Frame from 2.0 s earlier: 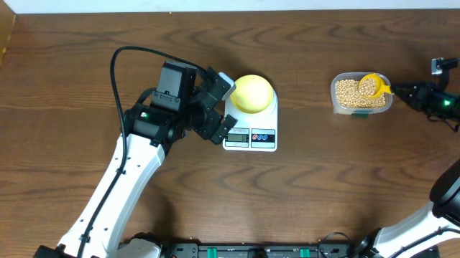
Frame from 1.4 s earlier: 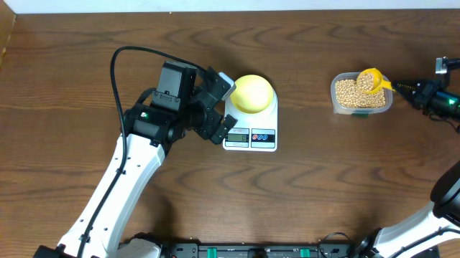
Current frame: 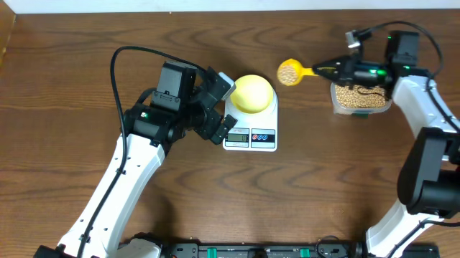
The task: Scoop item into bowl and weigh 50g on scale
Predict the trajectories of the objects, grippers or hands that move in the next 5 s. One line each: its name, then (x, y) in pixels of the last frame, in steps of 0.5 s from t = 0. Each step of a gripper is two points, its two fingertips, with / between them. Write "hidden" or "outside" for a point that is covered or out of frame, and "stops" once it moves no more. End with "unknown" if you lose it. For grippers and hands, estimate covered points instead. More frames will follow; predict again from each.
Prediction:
yellow measuring scoop: (295, 72) (267, 77) (265, 77) (264, 77) (262, 78) (260, 78) (259, 78) (258, 78) (257, 77) (254, 78) (253, 78)
robot's right gripper: (312, 68)/(312, 68) (284, 71)/(284, 71) (277, 73)/(277, 73) (275, 73)/(275, 73) (276, 73)/(276, 73) (273, 74)/(273, 74) (272, 75)/(272, 75) (271, 75)/(271, 75) (271, 75)/(271, 75) (268, 77)/(268, 77) (266, 77)/(266, 77)

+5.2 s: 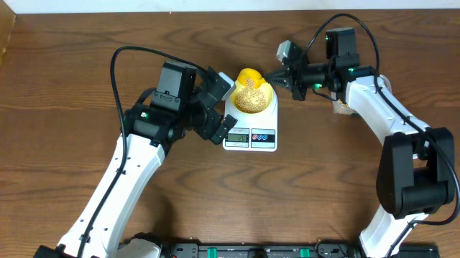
yellow measuring scoop: (253, 78) (253, 78) (254, 77) (254, 76) (258, 68) (261, 60) (320, 40) hidden hidden hidden hidden
robot's right gripper: (266, 78)/(266, 78) (267, 77)/(267, 77) (267, 77)/(267, 77) (267, 77)/(267, 77) (267, 77)/(267, 77) (274, 62)/(274, 62) (326, 46)/(326, 46) (362, 67)/(362, 67) (379, 81)/(379, 81) (373, 90)/(373, 90) (365, 94)/(365, 94)

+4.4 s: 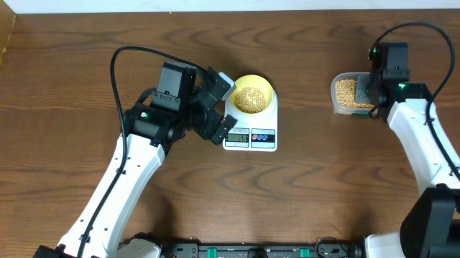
yellow measuring scoop: hidden hidden hidden hidden hidden (362, 95) (364, 95) (369, 95) (374, 89) (367, 82) (352, 74)
robot's right gripper: (374, 87)/(374, 87) (368, 93)/(368, 93) (356, 94)/(356, 94) (357, 94)/(357, 94) (362, 95)/(362, 95) (368, 98)/(368, 98) (373, 98)/(373, 98) (383, 97)/(383, 97) (391, 95)/(391, 95) (389, 90)/(389, 90) (370, 79)/(370, 79)

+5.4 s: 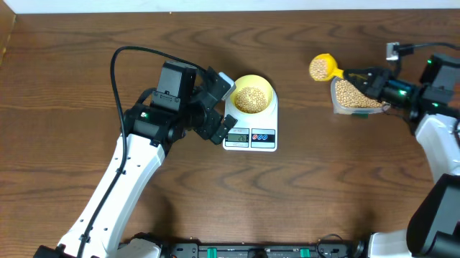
yellow measuring scoop: (327, 68) (298, 71) (275, 75) (264, 78) stops
robot's right gripper: (343, 72)/(343, 72) (309, 72)/(309, 72) (288, 77)/(288, 77) (277, 80)/(277, 80) stops

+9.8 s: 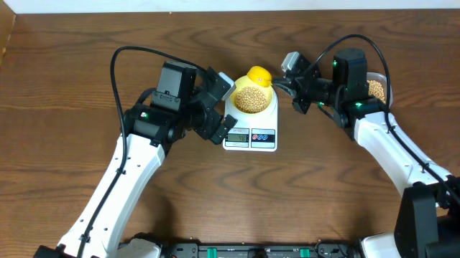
yellow measuring scoop: (261, 77) (261, 77) (261, 76) (261, 72) (296, 73) (340, 74) (373, 77) (367, 87) (360, 91) (358, 93) (367, 93)
robot's right gripper: (273, 81)/(273, 81) (273, 81)/(273, 81) (273, 81)/(273, 81) (273, 79)/(273, 79) (299, 58)/(299, 58) (362, 56)/(362, 56) (376, 81)/(376, 81) (370, 90)/(370, 90) (358, 93)/(358, 93) (364, 92)/(364, 92) (381, 92)/(381, 92)

